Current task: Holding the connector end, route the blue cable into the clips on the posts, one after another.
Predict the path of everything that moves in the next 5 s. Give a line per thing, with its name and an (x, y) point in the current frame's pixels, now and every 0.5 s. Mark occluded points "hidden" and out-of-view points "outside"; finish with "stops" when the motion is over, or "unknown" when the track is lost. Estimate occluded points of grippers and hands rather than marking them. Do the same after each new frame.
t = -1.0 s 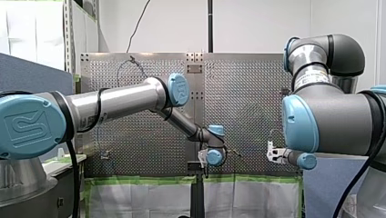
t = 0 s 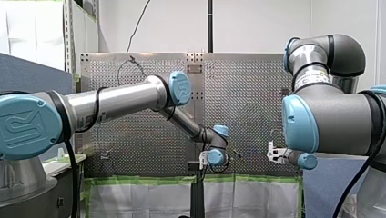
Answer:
robot's left gripper: (228, 160) (233, 154) (233, 164) (237, 160) (237, 157) (236, 159) (236, 160) (234, 156) (231, 140) (228, 130) (223, 123)

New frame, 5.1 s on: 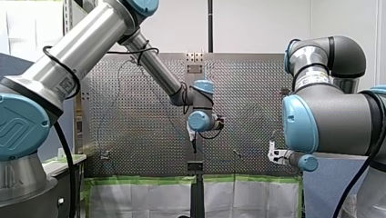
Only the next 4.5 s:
robot's left gripper: (222, 122) (214, 117) (203, 107) (195, 100) (183, 108) (175, 120) stops
robot's right gripper: (275, 154) (275, 154) (278, 155) (281, 153) (281, 144) (279, 141) stops

